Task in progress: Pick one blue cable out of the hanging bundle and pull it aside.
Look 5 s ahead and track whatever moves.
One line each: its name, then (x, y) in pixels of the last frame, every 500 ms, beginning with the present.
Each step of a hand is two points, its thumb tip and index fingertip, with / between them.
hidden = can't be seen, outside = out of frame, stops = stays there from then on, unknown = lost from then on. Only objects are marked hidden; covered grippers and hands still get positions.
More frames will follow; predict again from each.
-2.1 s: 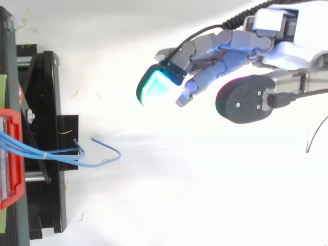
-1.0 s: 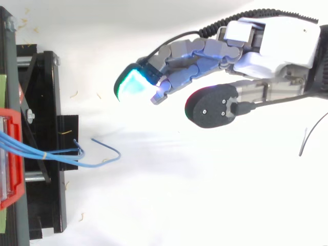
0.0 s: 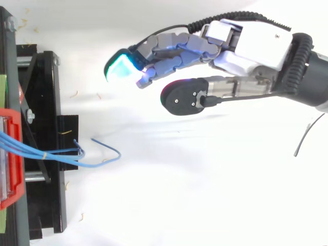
five-fingered robot hand: (160, 95)/(114, 85) (134, 99)/(93, 90) (105, 122)/(69, 110) (98, 151)/(64, 134) (89, 165)/(55, 145) (80, 179)/(46, 156) (71, 194)/(38, 167) (71, 190)/(42, 165) (72, 188)/(46, 164) (69, 191)/(47, 170) (67, 188)/(56, 174)

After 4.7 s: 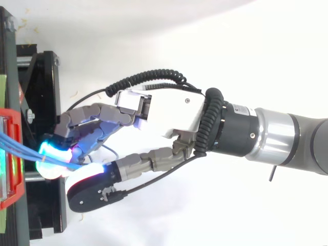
long blue cable: (68, 165) (69, 160) (68, 156) (67, 151) (67, 147) (67, 147) (67, 147) (65, 152) stops
blue cable with yellow band: (47, 159) (49, 156) (49, 152) (49, 148) (49, 145) (49, 145) (49, 145) (48, 152) stops
blue cable: (41, 158) (43, 156) (43, 153) (43, 149) (44, 146) (44, 146) (44, 146) (43, 153) stops
five-fingered robot hand: (68, 192)/(48, 173) (67, 186)/(61, 175) (66, 183)/(60, 170) (65, 181)/(59, 164) (63, 178)/(57, 159) (57, 172)/(54, 159) (51, 166)/(52, 158) (54, 176)/(51, 159) (51, 173)/(53, 159) (49, 167)/(53, 158) (49, 168)/(54, 157)

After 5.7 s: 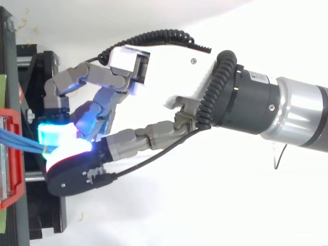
long blue cable: (66, 150) (65, 151) (63, 153) (63, 155) (63, 157) (64, 160) (60, 173) (54, 179) (52, 180) (55, 176) (62, 170)
blue cable with yellow band: (49, 150) (48, 151) (47, 152) (47, 154) (47, 156) (48, 158) (45, 170) (42, 177) (41, 179) (43, 176) (47, 172)
blue cable: (43, 150) (42, 151) (42, 153) (42, 154) (42, 156) (42, 158) (40, 169) (37, 175) (36, 177) (38, 175) (42, 171)
five-fingered robot hand: (49, 168)/(54, 157) (47, 166)/(53, 157) (45, 164)/(52, 158) (46, 167)/(51, 159) (47, 172)/(51, 162) (54, 181)/(54, 166) (49, 186)/(53, 179) (41, 196)/(44, 189) (30, 204)/(33, 189) (33, 199)/(39, 188) (41, 201)/(46, 182)

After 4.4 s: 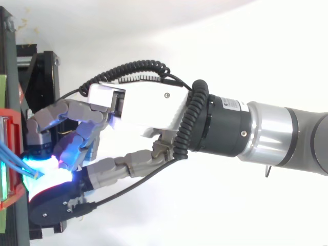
long blue cable: (54, 177) (61, 171) (62, 168) (64, 166) (69, 157) (70, 154) (68, 158) (67, 161) (67, 162) (65, 163) (68, 159)
blue cable with yellow band: (42, 177) (47, 173) (48, 170) (49, 167) (54, 158) (55, 155) (53, 160) (52, 166) (50, 170) stops
blue cable: (37, 176) (42, 172) (43, 169) (44, 167) (49, 158) (50, 156) (48, 161) (47, 165) (45, 169) (44, 167) (46, 166)
five-fingered robot hand: (31, 199)/(37, 190) (42, 202)/(46, 182) (41, 196)/(47, 181) (41, 196)/(48, 180) (52, 178)/(65, 167) (54, 168)/(72, 161) (52, 176)/(68, 166) (47, 186)/(62, 172) (38, 195)/(53, 179) (32, 183)/(50, 178) (45, 193)/(50, 176)

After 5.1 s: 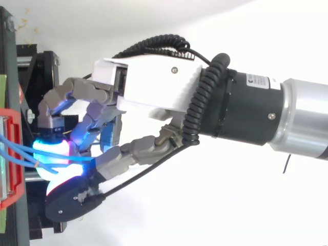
long blue cable: (69, 158) (72, 149) (75, 140) (78, 131) (79, 127) (78, 127) (79, 123) (79, 122) stops
blue cable with yellow band: (51, 170) (51, 163) (52, 156) (53, 153) (54, 152) (54, 154) (53, 147) (53, 147) (52, 149) stops
blue cable: (46, 166) (47, 159) (48, 153) (49, 147) (50, 143) (50, 142) (50, 137) (50, 137) (50, 135) stops
five-fingered robot hand: (48, 196)/(50, 175) (40, 182)/(53, 166) (32, 169)/(56, 158) (34, 166)/(57, 151) (45, 172)/(58, 150) (59, 182)/(59, 153) (50, 168)/(61, 146) (48, 156)/(59, 145) (55, 165)/(57, 145) (53, 164)/(56, 145) (51, 163)/(55, 144)

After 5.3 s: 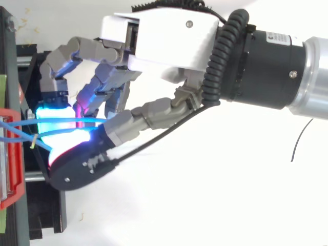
long blue cable: (78, 120) (78, 122) (78, 124) (79, 122) (80, 121) (80, 120) (80, 121) (80, 121) (80, 124) (79, 128) (74, 135)
blue cable with yellow band: (51, 149) (51, 149) (50, 150) (51, 151) (50, 153) (48, 156) (51, 152) (51, 152) (50, 153) (48, 159) (44, 173)
blue cable: (49, 134) (49, 140) (48, 143) (48, 144) (46, 151) (44, 159) (40, 195) (36, 190) (36, 190) (37, 190) (38, 188)
five-fingered robot hand: (50, 163)/(55, 144) (34, 136)/(53, 141) (39, 143)/(51, 142) (53, 152)/(52, 141) (62, 149)/(65, 140) (70, 146)/(77, 138) (68, 149)/(78, 137) (61, 134)/(78, 136) (67, 137)/(82, 137) (71, 141)/(84, 139) (69, 147)/(80, 143)

